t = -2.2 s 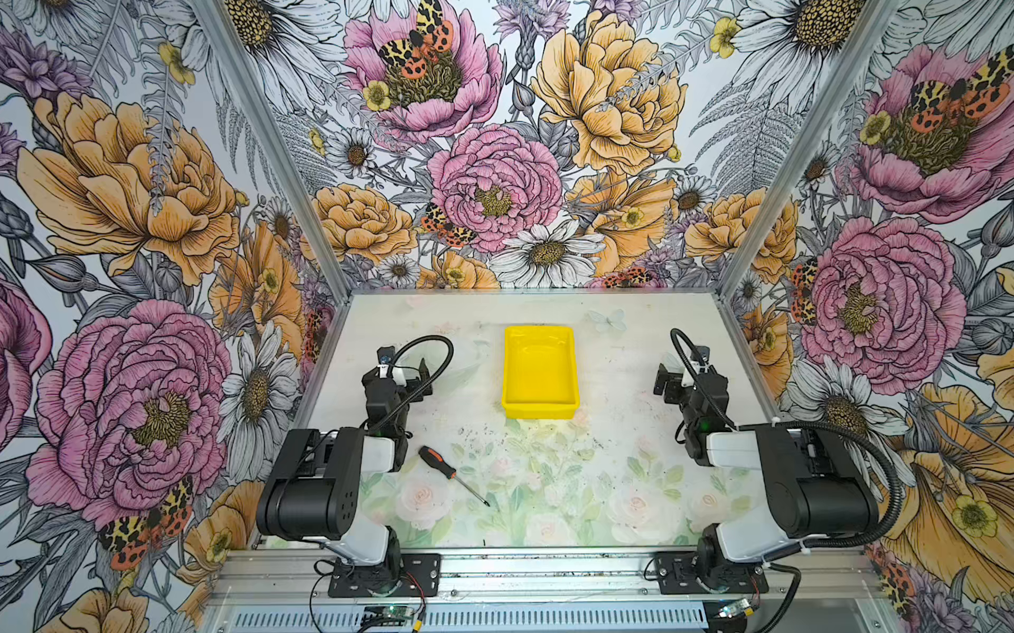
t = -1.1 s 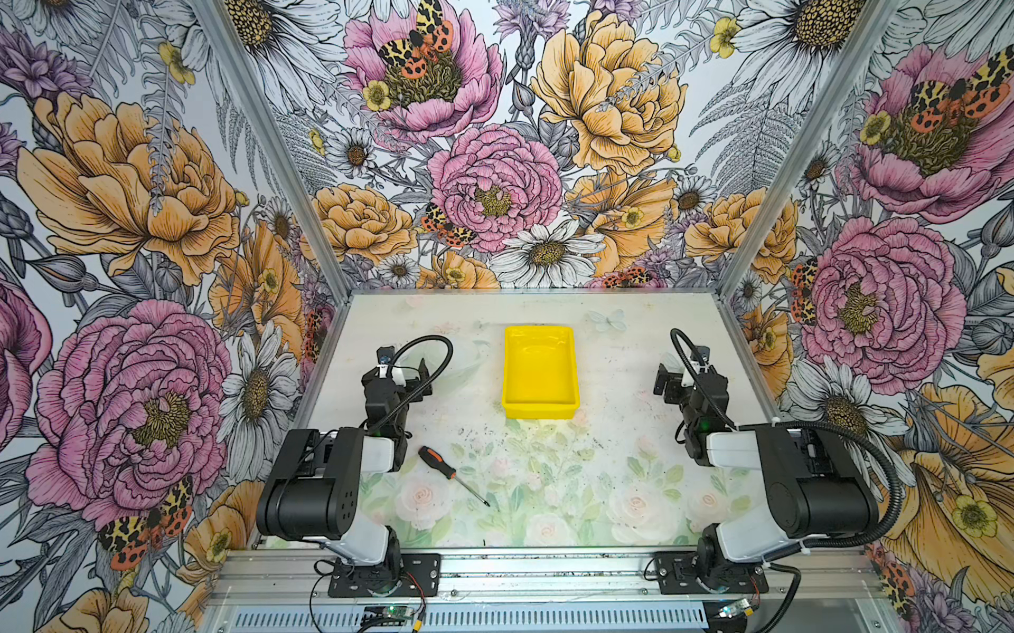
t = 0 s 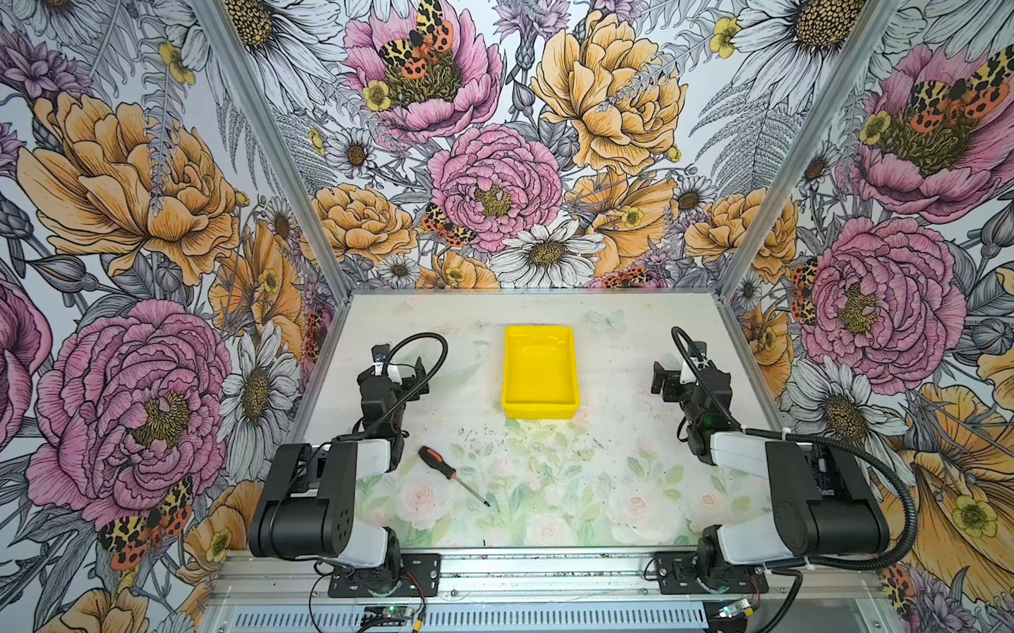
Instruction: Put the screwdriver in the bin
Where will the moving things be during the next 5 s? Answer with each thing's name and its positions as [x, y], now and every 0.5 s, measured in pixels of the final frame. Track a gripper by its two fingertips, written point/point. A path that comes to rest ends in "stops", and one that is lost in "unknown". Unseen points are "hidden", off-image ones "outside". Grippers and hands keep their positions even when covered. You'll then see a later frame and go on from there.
black and orange screwdriver: [450, 473] [450, 473] [450, 473] [450, 473] [450, 473] [450, 473] [450, 473] [451, 472] [458, 461] [464, 450] [492, 397]
left gripper: [380, 359]/[420, 358] [377, 354]/[416, 351] [386, 365]/[424, 359] [407, 396]/[445, 385] [425, 430]/[462, 414] [423, 455]/[458, 435] [424, 463]/[452, 446] [429, 470]/[449, 455] [439, 458]/[455, 446] [448, 446]/[461, 437] [478, 391]/[491, 385]
right gripper: [656, 362]/[696, 362] [636, 364]/[674, 365] [599, 372]/[634, 371] [558, 382]/[590, 375] [534, 411]/[563, 394] [525, 460]/[549, 431] [529, 462]/[552, 434] [534, 459]/[557, 433] [549, 440]/[574, 418] [563, 420]/[591, 402] [577, 402]/[609, 392]

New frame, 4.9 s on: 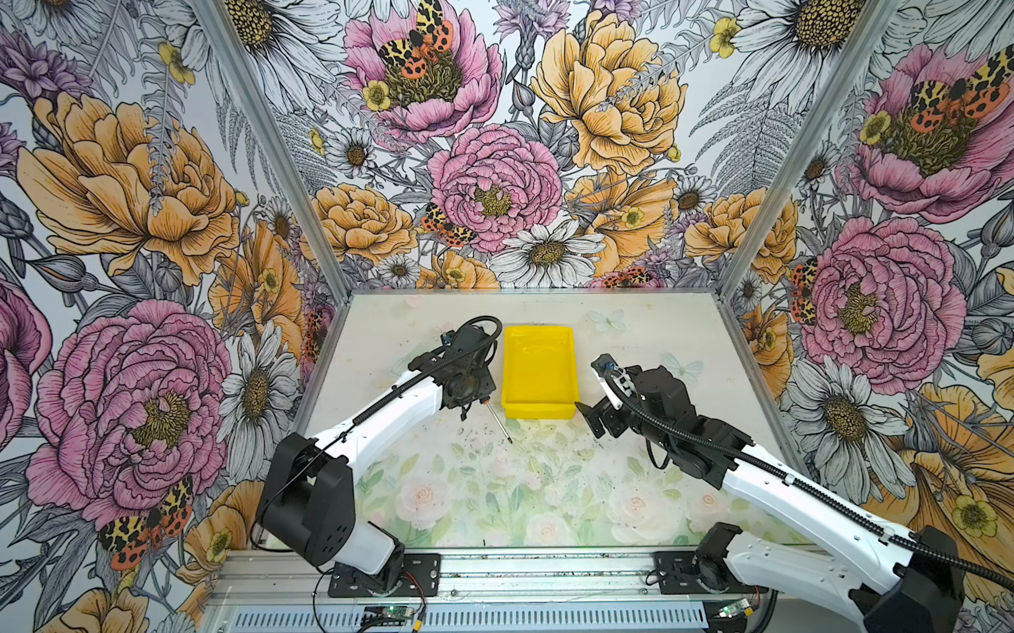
black and orange screwdriver: [486, 404] [528, 355] [541, 354] [546, 364] stops
left gripper: [472, 397]/[485, 391] [515, 348]/[530, 343] [530, 348]/[545, 343] [535, 358]/[549, 353] [533, 360]/[552, 354] [529, 355]/[557, 348] [514, 358]/[548, 353] [467, 377]/[503, 374] [406, 388]/[443, 386] [383, 388]/[422, 386] [378, 380]/[418, 378]
right gripper: [575, 404]/[607, 392] [591, 392]/[624, 385] [596, 388]/[629, 383] [596, 388]/[629, 383] [596, 388]/[630, 383] [599, 391]/[633, 385] [606, 388]/[642, 385] [627, 379]/[663, 381] [658, 386]/[696, 388] [668, 391]/[706, 392] [666, 385]/[704, 386]

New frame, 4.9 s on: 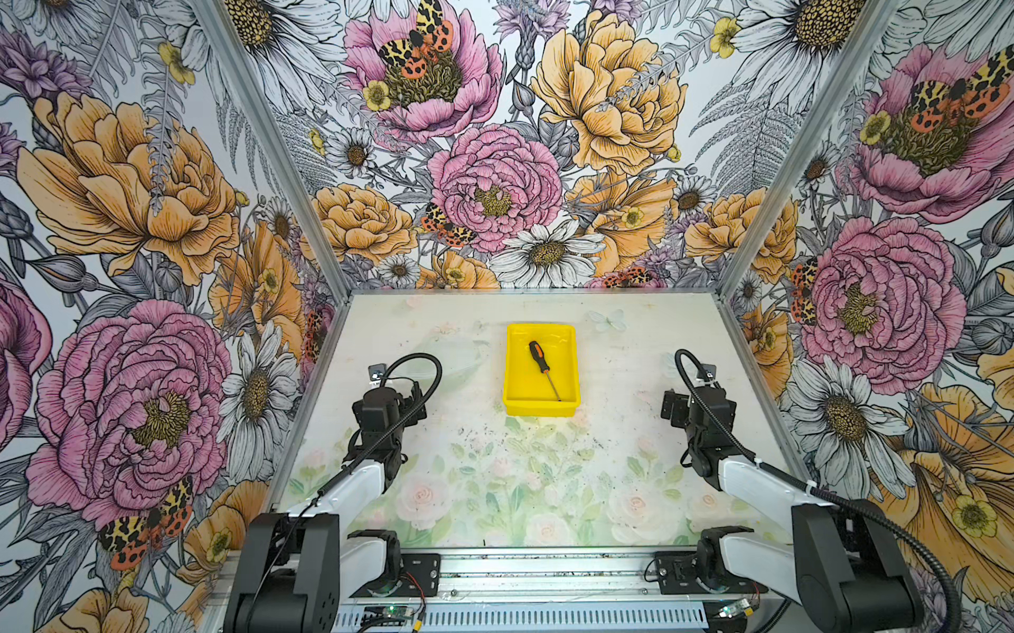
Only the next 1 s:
left gripper: [379, 385]/[418, 383] [377, 367]/[416, 366] [380, 363]/[418, 360]
right gripper: [667, 391]/[705, 392] [662, 368]/[700, 370] [662, 365]/[699, 366]

